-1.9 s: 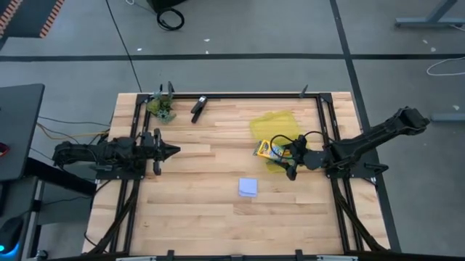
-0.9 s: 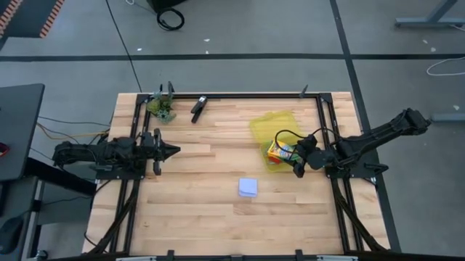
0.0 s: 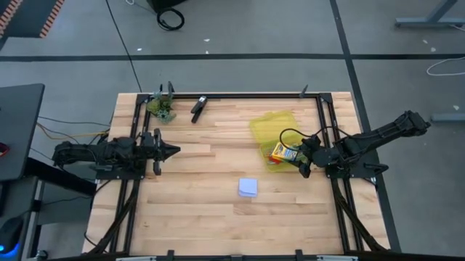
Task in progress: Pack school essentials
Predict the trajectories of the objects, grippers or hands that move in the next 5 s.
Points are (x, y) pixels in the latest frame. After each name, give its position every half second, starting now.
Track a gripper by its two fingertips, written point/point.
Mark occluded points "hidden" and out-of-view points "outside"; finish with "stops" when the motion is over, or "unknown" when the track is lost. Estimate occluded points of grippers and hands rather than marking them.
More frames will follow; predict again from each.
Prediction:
robot's right gripper: (289, 162)/(294, 149) (287, 162)/(292, 149) (283, 164)/(288, 151) (283, 166)/(289, 152) (286, 165)/(292, 151) (287, 163)/(294, 148) (288, 151)/(298, 136) (281, 149)/(291, 134) (269, 155)/(276, 140) (247, 160)/(254, 143) (235, 181)/(236, 162)

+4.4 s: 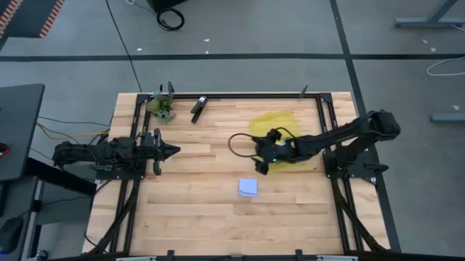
light blue sticky note pad: (248, 187) (248, 187) (248, 187) (249, 187) (253, 185) (257, 184) (260, 183) (261, 184) (261, 184) (261, 182) (262, 180)
robot's right gripper: (252, 158)/(259, 141) (236, 176)/(239, 157) (233, 192)/(235, 172) (230, 198)/(234, 179) (229, 195)/(235, 177) (243, 194)/(250, 178) (265, 193)/(271, 176) (247, 195)/(256, 178) (253, 192)/(260, 178) (258, 191)/(265, 178) (261, 189)/(266, 178)

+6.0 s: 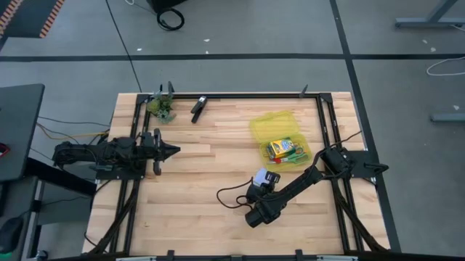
robot's left gripper: (180, 149)/(180, 150) (180, 149)/(180, 150) (180, 148)/(180, 150) (180, 148)/(180, 150) (180, 149)/(180, 150) (180, 149)/(180, 150) (187, 149)/(187, 150) (196, 149)/(196, 150) (209, 155)/(209, 160) (225, 158)/(224, 167) (239, 167)/(237, 176)

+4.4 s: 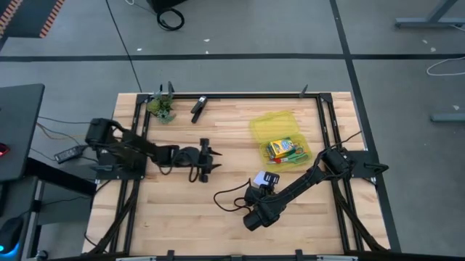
light blue sticky note pad: (263, 179) (261, 179) (260, 178) (258, 178) (257, 178) (256, 178) (258, 176) (262, 175) (274, 163) (285, 153) (283, 156)
robot's left gripper: (222, 156)/(221, 165) (237, 165)/(235, 174) (246, 170)/(244, 179) (251, 175)/(248, 183) (251, 178)/(249, 183) (251, 180)/(250, 180) (252, 177)/(252, 177) (257, 178)/(257, 178) (270, 172)/(270, 172) (278, 150)/(278, 151) (282, 156)/(282, 156)
robot's right gripper: (263, 187)/(263, 187) (262, 187)/(262, 187) (260, 186)/(260, 186) (258, 184)/(258, 184) (257, 183)/(257, 183) (257, 183)/(257, 183) (259, 186)/(261, 179) (269, 177)/(273, 171) (281, 161)/(284, 157) (284, 154)/(288, 150) (285, 153)/(288, 149)

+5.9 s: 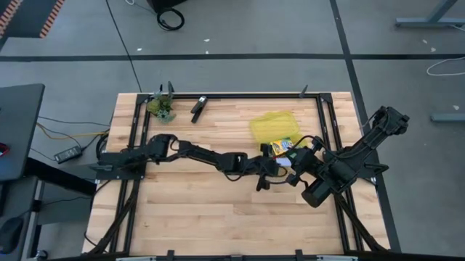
robot's left gripper: (280, 165)/(280, 165) (280, 168)/(280, 169) (279, 163)/(279, 164) (277, 163)/(277, 165) (276, 162)/(276, 162) (274, 163)/(274, 163) (273, 165)/(273, 165) (274, 164)/(274, 164) (273, 159)/(273, 159) (275, 158)/(272, 159) (269, 156)/(265, 159)

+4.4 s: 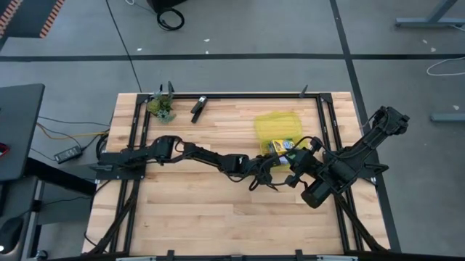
robot's left gripper: (274, 158)/(272, 159) (271, 157)/(268, 158) (265, 152)/(264, 154) (262, 149)/(262, 150) (258, 154)/(258, 155) (261, 140)/(261, 140) (257, 122)/(257, 122) (249, 127)/(249, 127) (244, 134)/(244, 134) (229, 133)/(229, 133) (210, 138)/(210, 138)
robot's right gripper: (283, 154)/(286, 150) (283, 154)/(286, 150) (283, 154)/(286, 150) (288, 155)/(291, 151) (296, 145)/(297, 145) (289, 130)/(289, 130) (295, 121)/(295, 120) (319, 161)/(319, 160) (309, 140)/(309, 140) (297, 137)/(297, 137) (294, 143)/(294, 142)

